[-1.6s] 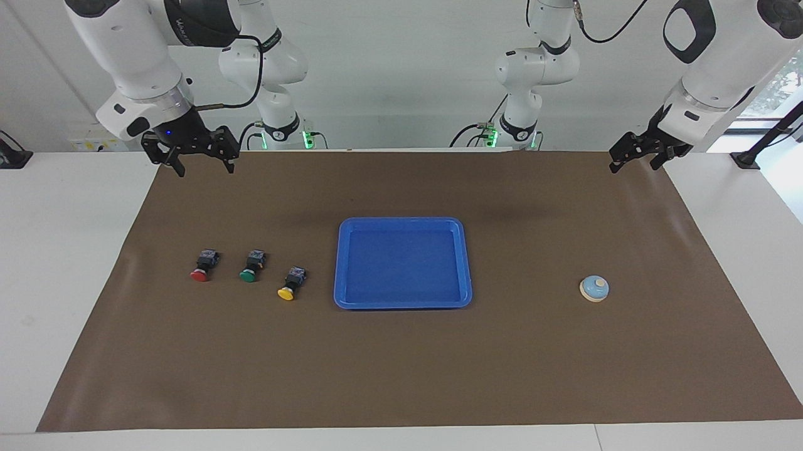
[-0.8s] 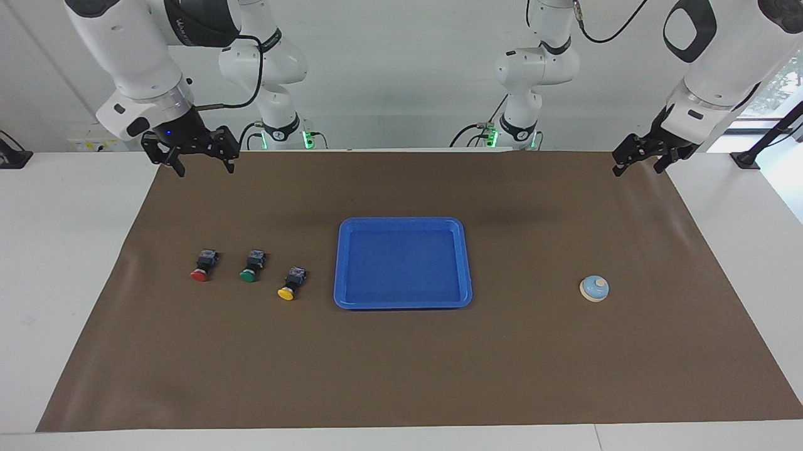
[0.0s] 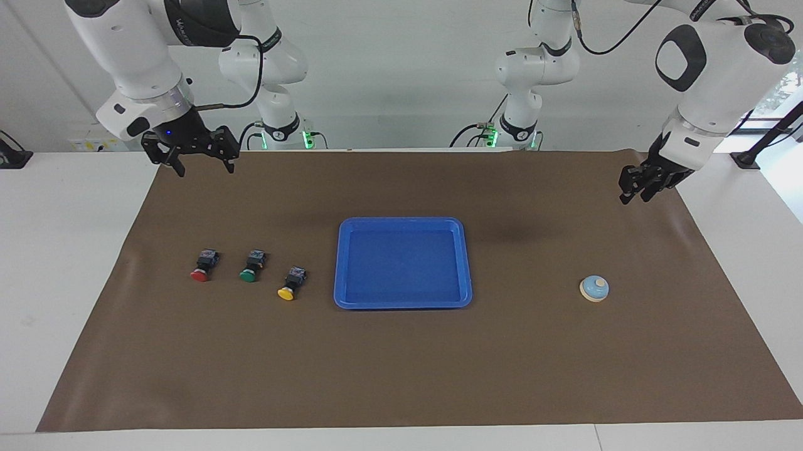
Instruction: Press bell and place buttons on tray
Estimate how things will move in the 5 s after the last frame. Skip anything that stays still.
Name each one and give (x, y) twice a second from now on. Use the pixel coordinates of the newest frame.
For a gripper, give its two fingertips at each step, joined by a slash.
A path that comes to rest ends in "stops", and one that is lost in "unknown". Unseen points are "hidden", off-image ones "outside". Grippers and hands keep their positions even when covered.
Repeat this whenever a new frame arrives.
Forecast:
robot's left gripper: (628, 197)/(646, 195) (626, 245)/(626, 245) (624, 265)/(624, 265) (618, 271)/(618, 271) (613, 275)/(613, 275) (607, 277)/(608, 277) (604, 278)/(604, 278) (614, 273)/(614, 273) (635, 239)/(658, 234) (636, 179)/(673, 172) (627, 176)/(664, 170)

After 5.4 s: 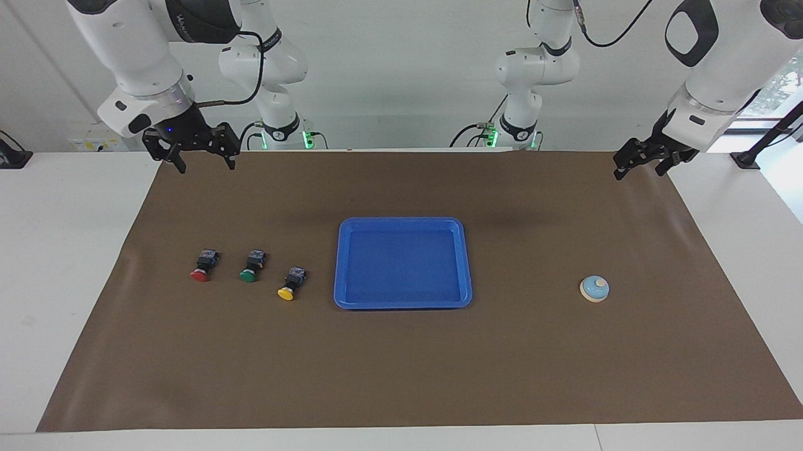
yellow push button: (291, 283) (291, 283) (291, 283) (291, 283) (291, 283) (291, 283) (291, 283) (296, 281) (335, 261) (364, 256) (366, 261)
robot's right gripper: (185, 169)/(231, 166) (211, 190)/(254, 189) (256, 237)/(293, 242) (282, 271)/(316, 277) (277, 275)/(310, 282) (276, 274)/(308, 282) (282, 277)/(304, 282) (289, 279)/(303, 282) (330, 257)/(346, 259) (359, 256)/(373, 258) (361, 259)/(376, 261)

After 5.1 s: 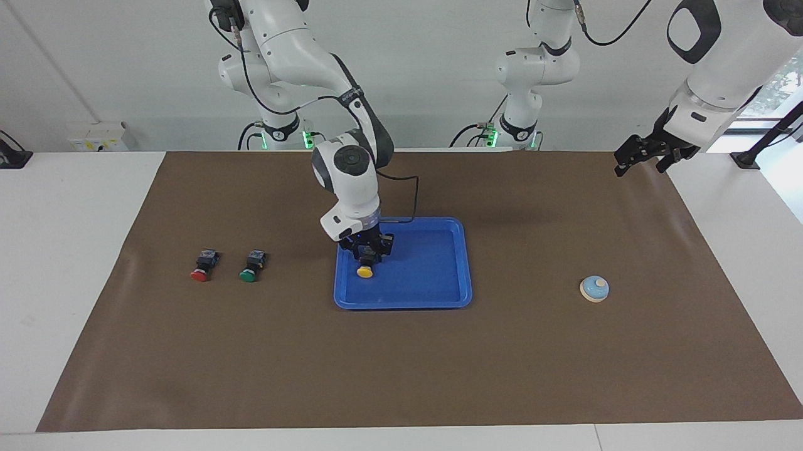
green push button: (252, 266) (252, 266) (252, 266) (252, 266) (252, 266) (252, 266) (252, 266) (253, 265) (275, 260) (337, 249) (381, 249)
robot's right gripper: (358, 258)/(379, 260) (327, 241)/(361, 249) (256, 243)/(292, 250) (234, 254)/(268, 258) (240, 258)/(273, 261) (239, 264)/(269, 268) (245, 267)/(263, 269) (248, 268)/(262, 269) (273, 260)/(289, 262) (342, 249)/(357, 251) (391, 256)/(406, 257)

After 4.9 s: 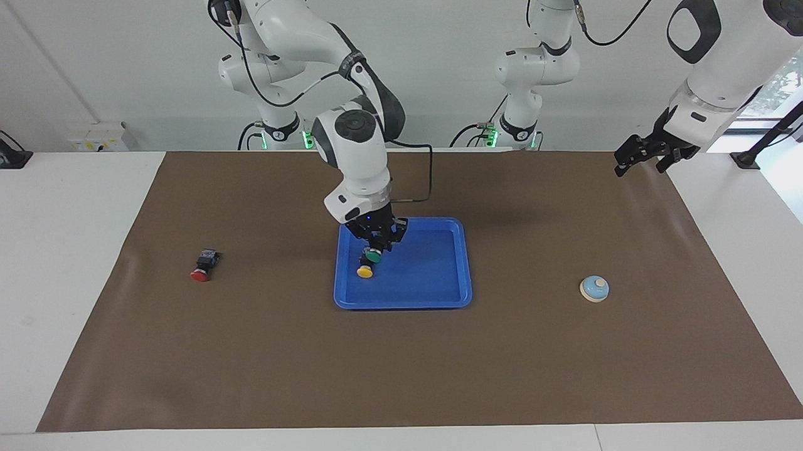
green push button: (376, 247) (403, 262) stops
robot's right gripper: (388, 252)/(403, 254) (397, 269)/(411, 270) (388, 268)/(416, 270) (345, 257)/(380, 264) (253, 250)/(291, 255) (185, 256)/(223, 259) (181, 257)/(215, 261) (187, 257)/(220, 261) (188, 259)/(220, 263) stops

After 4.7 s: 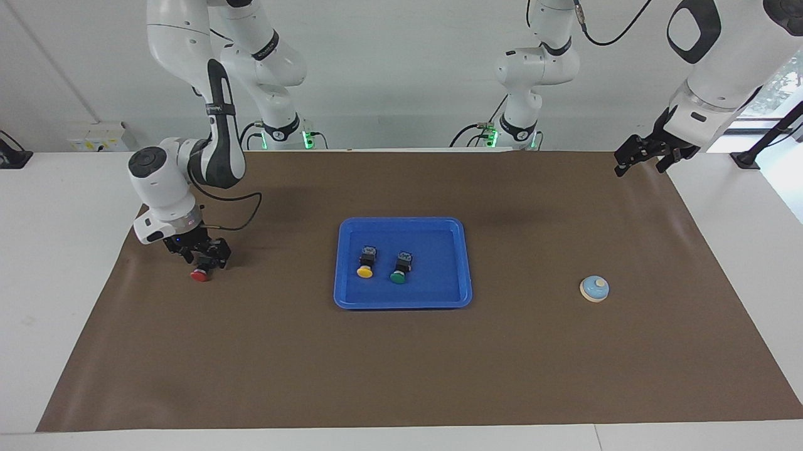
red push button: (205, 266) (205, 266) (209, 265) (253, 260) (336, 247) (420, 249) (435, 254) stops
robot's right gripper: (190, 261)/(221, 266) (199, 264)/(215, 267) (202, 264)/(217, 266) (258, 257)/(274, 260) (359, 240)/(375, 242) (427, 247)/(443, 249) (427, 257)/(442, 258) (415, 253)/(446, 258) (361, 244)/(396, 254) (278, 239)/(318, 243) (219, 208)/(263, 205)

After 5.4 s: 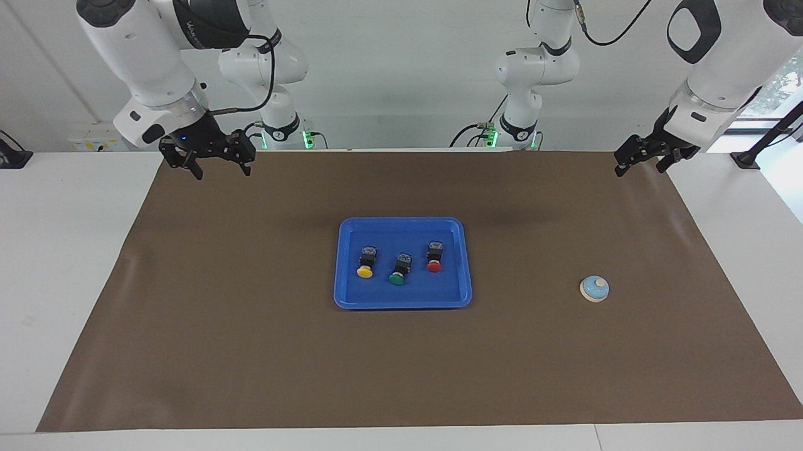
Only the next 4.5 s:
robot's left gripper: (624, 170)/(661, 165) (624, 170)/(661, 165) (624, 170)/(661, 165) (624, 170)/(661, 165) (624, 170)/(661, 165) (624, 170)/(661, 165) (624, 170)/(661, 165) (624, 170)/(661, 165) (623, 170)/(661, 165) (621, 185)/(656, 180)
robot's right gripper: (201, 175)/(245, 172) (175, 165)/(221, 162) stops

